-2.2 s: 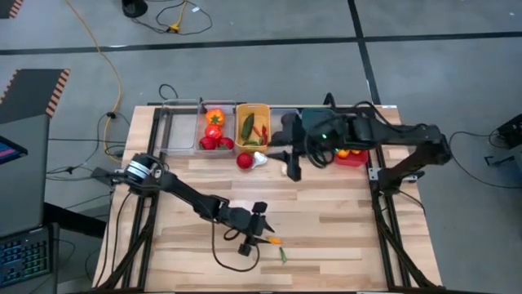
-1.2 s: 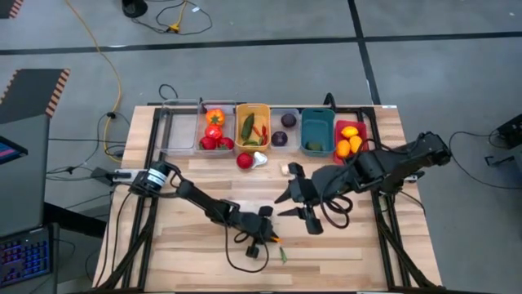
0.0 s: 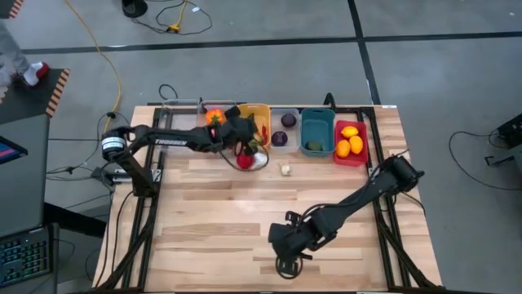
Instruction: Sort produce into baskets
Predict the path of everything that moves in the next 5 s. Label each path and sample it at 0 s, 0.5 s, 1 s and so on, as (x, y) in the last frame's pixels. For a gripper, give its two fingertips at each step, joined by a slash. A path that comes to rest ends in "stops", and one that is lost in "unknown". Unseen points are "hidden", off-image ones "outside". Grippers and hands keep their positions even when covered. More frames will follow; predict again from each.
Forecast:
small green chili: hidden hidden hidden hidden hidden (275, 185) hidden (258, 136) stops
robot's left gripper: (254, 125)/(256, 128) (252, 121)/(257, 129) (252, 124)/(256, 132) (252, 124)/(256, 132) (246, 127)/(249, 136) (221, 134)/(224, 144) (221, 156)/(222, 167) (222, 164)/(223, 175) (231, 174)/(232, 185) stops
robot's right gripper: (278, 254)/(279, 244) (277, 254)/(281, 245) (281, 264)/(285, 256) (281, 261)/(284, 256) (275, 244)/(276, 242) (256, 174)/(257, 172) (257, 138)/(259, 135) (258, 135)/(263, 128) (276, 162)/(279, 154) (280, 175)/(283, 167) (281, 176)/(285, 167)

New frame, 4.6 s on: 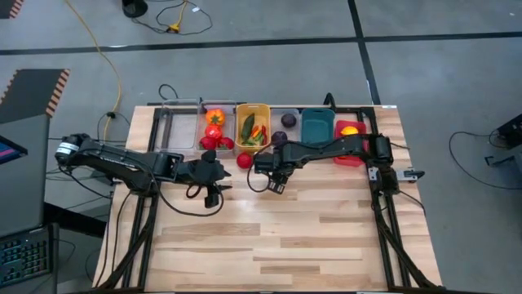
robot's right gripper: (280, 175)/(284, 168) (281, 176)/(285, 167) (280, 178)/(285, 166) (281, 176)/(286, 164) (282, 172)/(288, 161) (280, 175)/(284, 169) (255, 185)/(257, 177) (237, 191)/(238, 183) (231, 192)/(232, 184) stops

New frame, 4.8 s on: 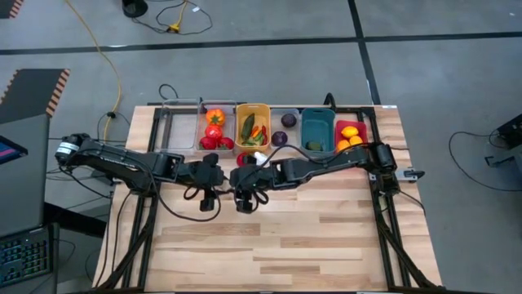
robot's left gripper: (229, 181)/(229, 192) (230, 181)/(230, 191) (230, 180)/(230, 191) (231, 180)/(231, 191) (230, 175)/(231, 185) (204, 134)/(208, 143) (182, 118)/(188, 125) (180, 117)/(187, 124) (179, 116)/(189, 126) stops
robot's right gripper: (228, 191)/(229, 183) (228, 191)/(230, 181) (228, 193)/(230, 179) (230, 190)/(232, 177) (239, 185)/(241, 171) (246, 183)/(248, 169) (245, 183)/(247, 169) (245, 183)/(248, 169) (257, 178)/(263, 167) (256, 167)/(265, 159) (256, 158)/(265, 152)

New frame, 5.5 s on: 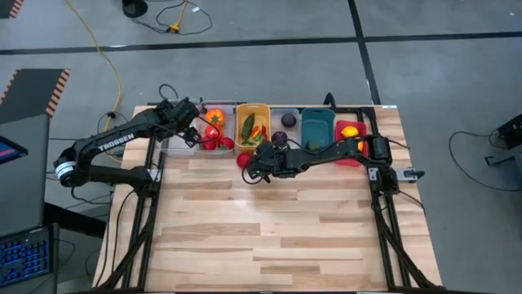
red tomato: (245, 161) (245, 161) (244, 161) (239, 161) (237, 164) (237, 169) (238, 172) (236, 173) (233, 173) (236, 174) (238, 176)
robot's left gripper: (180, 117)/(191, 128) (180, 117)/(191, 128) (180, 117)/(191, 128) (181, 117)/(191, 128) (182, 118)/(192, 129) (182, 119)/(192, 130) (183, 120)/(193, 131) (188, 125)/(197, 136) (192, 128)/(200, 140) stops
robot's right gripper: (256, 158)/(266, 153) (256, 159)/(266, 154) (256, 160)/(266, 155) (253, 163)/(263, 158) (254, 162)/(260, 159) (252, 165)/(257, 162) (249, 168)/(258, 164) (245, 174)/(253, 168) (250, 178)/(257, 171) (246, 167)/(254, 161) (245, 165)/(253, 159)

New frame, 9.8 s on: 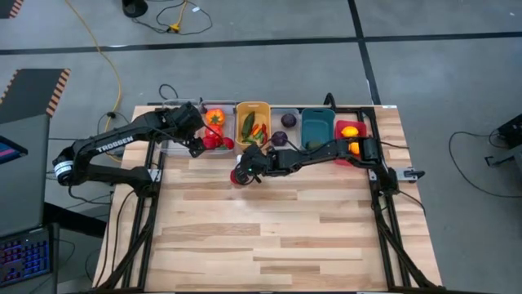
large white garlic bulb: (242, 161) hidden hidden hidden (242, 160) (242, 160) (242, 159) (241, 157) (235, 159) (227, 161) (213, 149)
red tomato: (238, 176) (238, 176) (238, 176) (238, 176) (238, 176) (235, 177) (230, 179) (225, 176) (220, 181) (214, 189) (223, 193)
robot's left gripper: (193, 129)/(201, 140) (193, 128)/(201, 140) (193, 128)/(201, 140) (193, 128)/(201, 140) (193, 128)/(201, 140) (193, 128)/(201, 140) (193, 128)/(201, 140) (193, 128)/(201, 140) (193, 128)/(201, 139) (191, 135)/(197, 147) (196, 153)/(199, 164)
robot's right gripper: (244, 163)/(248, 161) (242, 162)/(250, 157) (238, 160)/(249, 154) (238, 160)/(249, 154) (238, 161)/(249, 156) (238, 161)/(250, 155) (237, 164)/(248, 158) (238, 161)/(248, 156) (236, 165)/(243, 161) (226, 163)/(233, 158) (212, 152)/(219, 145)

